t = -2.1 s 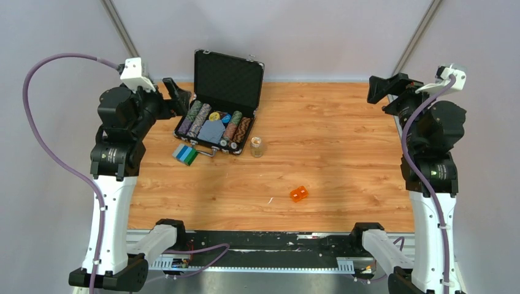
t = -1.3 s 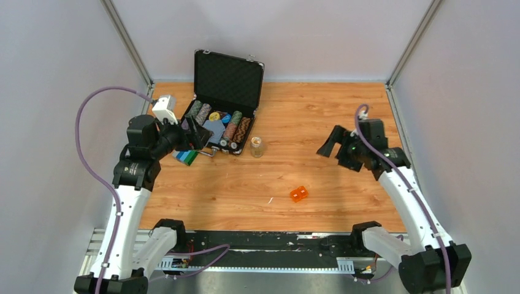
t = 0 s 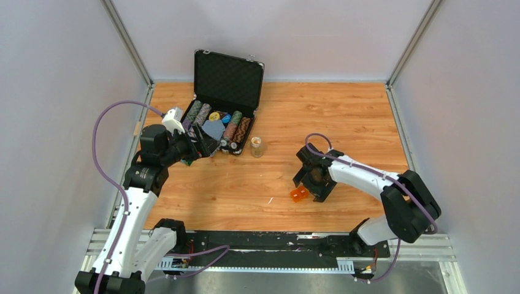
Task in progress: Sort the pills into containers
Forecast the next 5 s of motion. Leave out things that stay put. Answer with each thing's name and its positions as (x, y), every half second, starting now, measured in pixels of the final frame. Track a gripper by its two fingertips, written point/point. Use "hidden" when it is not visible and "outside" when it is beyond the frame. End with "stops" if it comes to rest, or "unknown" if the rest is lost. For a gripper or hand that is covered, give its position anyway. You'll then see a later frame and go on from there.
orange pill box: (299, 194) (294, 190) (287, 183) (287, 183) (286, 184) (286, 183) (283, 180) (268, 164) (248, 146) stops
robot's left gripper: (203, 146)/(220, 142) (203, 146)/(220, 142) (202, 146)/(220, 143) (200, 146)/(218, 143) (201, 149)/(219, 146) (201, 149)/(219, 146) (202, 150)/(220, 147) (216, 150)/(229, 145) (233, 147)/(244, 142) (239, 144)/(245, 141) (241, 146)/(246, 143)
robot's right gripper: (298, 187)/(314, 199) (294, 184)/(304, 190) (279, 178)/(294, 178) (277, 181)/(297, 182) (279, 185)/(294, 188) (280, 183)/(292, 186) (281, 184)/(292, 185) (259, 168)/(269, 166) (243, 154)/(252, 151) (241, 156)/(250, 153) (240, 156)/(248, 154)

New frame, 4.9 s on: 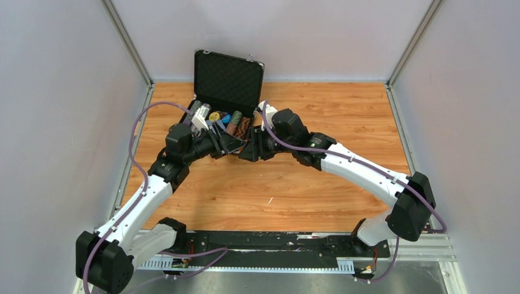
orange pill box: (245, 148) (245, 149) (245, 149) (245, 150) (247, 150) (250, 149) (255, 147) (267, 151) (283, 165) (289, 169) (289, 170)
robot's left gripper: (241, 145)/(246, 142) (243, 145)/(245, 144) (243, 145)/(245, 143) (242, 145)/(245, 144) (242, 145)/(245, 143) (245, 143)/(247, 142) (247, 142)/(250, 141) (233, 137)/(247, 135) (229, 133)/(246, 133) (225, 130)/(244, 131) (213, 126)/(234, 125)
robot's right gripper: (240, 156)/(248, 153) (240, 156)/(248, 153) (242, 153)/(253, 151) (255, 148)/(267, 148) (257, 147)/(273, 148) (258, 149)/(265, 149) (261, 152)/(262, 152) (282, 150)/(283, 150) (291, 167)/(292, 168) (286, 169)/(301, 170) (275, 135)/(294, 136)

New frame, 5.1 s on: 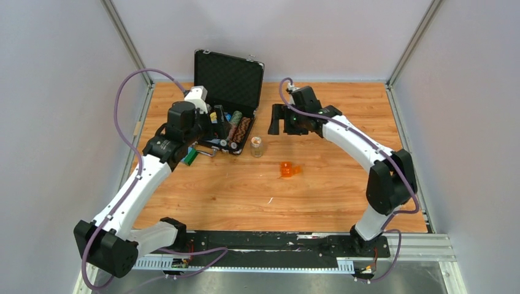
robot's left gripper: (209, 126)/(231, 125) (197, 124)/(220, 122) (198, 129)/(221, 126) (201, 131)/(223, 130) (204, 132)/(226, 132) (234, 131)/(248, 141) (250, 139)/(255, 152) (251, 147)/(255, 158) (252, 152)/(255, 159) stops
robot's right gripper: (270, 133)/(289, 133) (252, 144)/(271, 140) (255, 144)/(265, 141) (251, 142)/(265, 138) (253, 141)/(262, 138) (257, 133)/(265, 131) (254, 141)/(259, 140) stops

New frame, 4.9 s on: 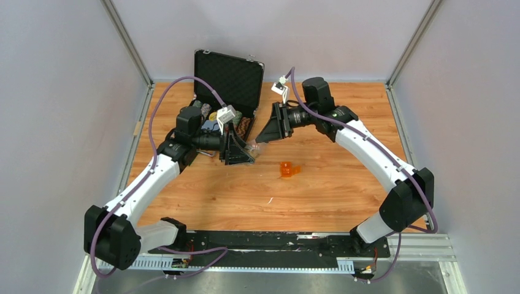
clear pill bottle: (253, 149) (253, 133) (252, 131) (250, 130) (246, 128) (241, 130) (244, 131) (244, 134) (249, 139) (246, 125) (245, 121)
robot's left gripper: (253, 152)/(254, 160) (251, 139)/(256, 145) (249, 132)/(255, 137) (253, 136)/(257, 141) (243, 132)/(249, 141) (237, 129)/(244, 139) (239, 131)/(245, 141) (240, 133)/(246, 143) (248, 141)/(251, 150) (245, 126)/(250, 136) (243, 121)/(250, 130)
robot's right gripper: (256, 140)/(259, 139) (249, 121)/(262, 124) (250, 115)/(257, 117) (255, 122)/(258, 121) (255, 119)/(266, 116) (246, 119)/(259, 125) (245, 119)/(256, 124) (247, 123)/(253, 125) (255, 132)/(256, 128) (248, 111)/(265, 113) (247, 108)/(256, 111)

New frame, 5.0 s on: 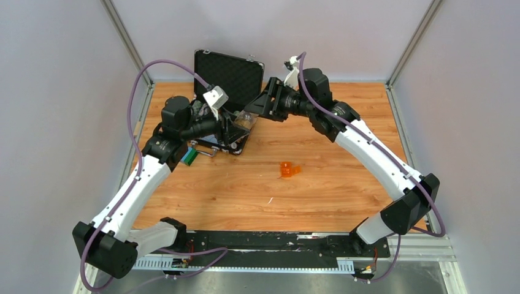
robot's right gripper: (247, 108)/(256, 112) (256, 116)/(260, 115) (258, 106)/(272, 108) (254, 102)/(264, 113) (252, 105)/(258, 111) (256, 115)/(260, 113) (252, 112)/(265, 111) (247, 109)/(254, 111) (253, 117)/(256, 115) (253, 109)/(265, 107) (251, 103)/(264, 110)

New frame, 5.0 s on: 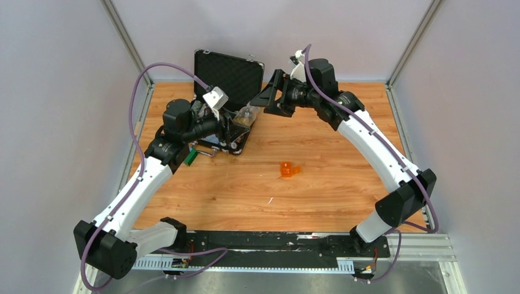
clear pill bottle: (246, 115) (245, 118) (248, 123) (245, 115) (245, 112) (245, 112) (246, 114) (253, 118) (252, 122) (252, 125) (253, 127)
robot's left gripper: (241, 118)/(249, 127) (242, 118)/(250, 127) (247, 125)/(253, 134) (243, 115)/(250, 125) (241, 112)/(249, 121) (241, 112)/(249, 121) (243, 114)/(251, 123) (249, 120)/(254, 129) (249, 124)/(253, 134) (249, 126)/(254, 136) (249, 129)/(254, 138)
robot's right gripper: (251, 103)/(264, 110) (250, 107)/(257, 110) (255, 117)/(259, 113) (248, 101)/(262, 105) (248, 95)/(258, 102) (246, 98)/(258, 104) (249, 100)/(255, 102) (269, 100)/(271, 98) (287, 95)/(295, 96) (316, 136)/(325, 140) (319, 147)/(328, 151)

